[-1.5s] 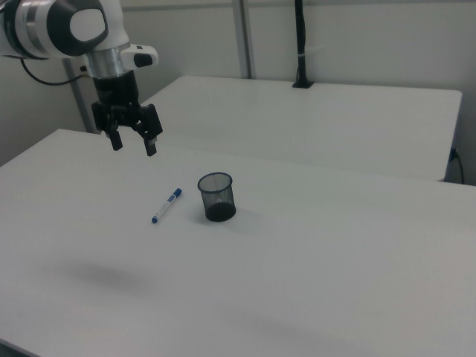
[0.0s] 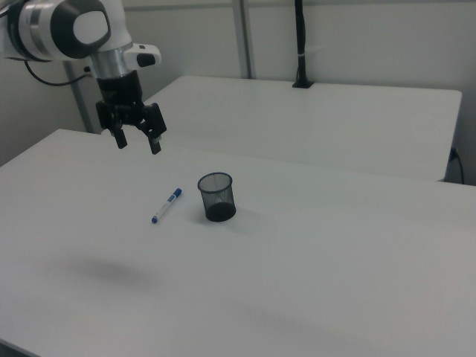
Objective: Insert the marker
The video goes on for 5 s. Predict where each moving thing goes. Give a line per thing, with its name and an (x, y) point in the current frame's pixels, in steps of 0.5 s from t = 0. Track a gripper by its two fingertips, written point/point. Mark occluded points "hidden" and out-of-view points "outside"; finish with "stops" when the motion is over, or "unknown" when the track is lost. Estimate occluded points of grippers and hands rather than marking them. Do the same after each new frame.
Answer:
blue and white marker: (167, 205) (167, 205) (167, 205) (167, 205) (167, 205) (167, 205) (167, 204) (167, 202) (188, 184) (209, 166) (221, 164)
gripper: (157, 152)/(126, 147) (173, 149)/(143, 144) (175, 159)/(149, 152) (171, 172)/(148, 164) (175, 186)/(155, 178) (184, 194)/(166, 189) (182, 196)/(175, 194) (182, 192)/(177, 191) (183, 148)/(179, 147) (219, 141)/(216, 140) (241, 155)/(237, 153)

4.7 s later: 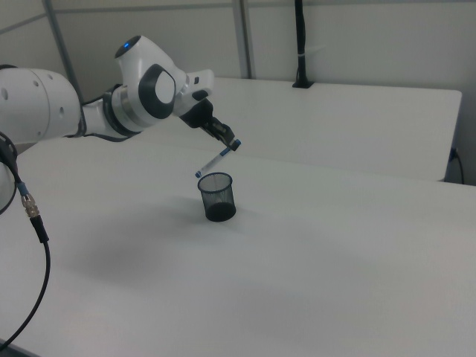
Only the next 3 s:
blue and white marker: (218, 158) (223, 168) (222, 180) (220, 190) stops
gripper: (237, 147)/(233, 146) (242, 162)/(238, 160) (241, 157)/(237, 155) (243, 158)/(234, 153) (221, 141)/(203, 133) (175, 136)/(148, 132) (158, 141)/(127, 137)

